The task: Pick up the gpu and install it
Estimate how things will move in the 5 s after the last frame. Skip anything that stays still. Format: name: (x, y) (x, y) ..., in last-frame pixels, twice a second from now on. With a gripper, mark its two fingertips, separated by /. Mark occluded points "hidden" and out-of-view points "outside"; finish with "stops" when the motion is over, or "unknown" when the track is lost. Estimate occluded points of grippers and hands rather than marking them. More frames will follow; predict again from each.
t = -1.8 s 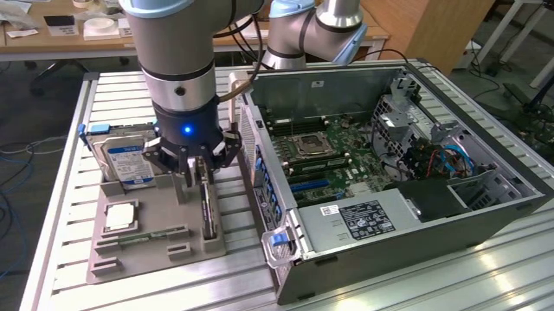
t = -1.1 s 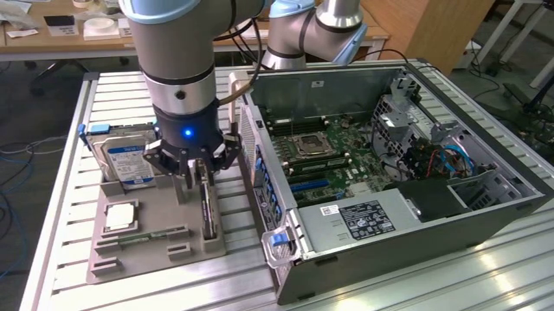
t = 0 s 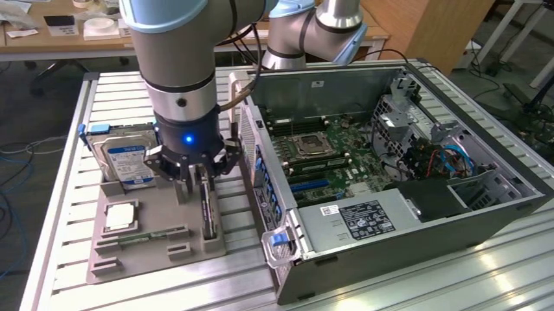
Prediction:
gripper: (212, 187)/(192, 189) (212, 188)/(192, 191) (212, 189)/(192, 191) (213, 189)/(193, 191) (213, 189)/(194, 192) (213, 191)/(194, 194) (214, 193)/(194, 196) (214, 195)/(195, 197) stops

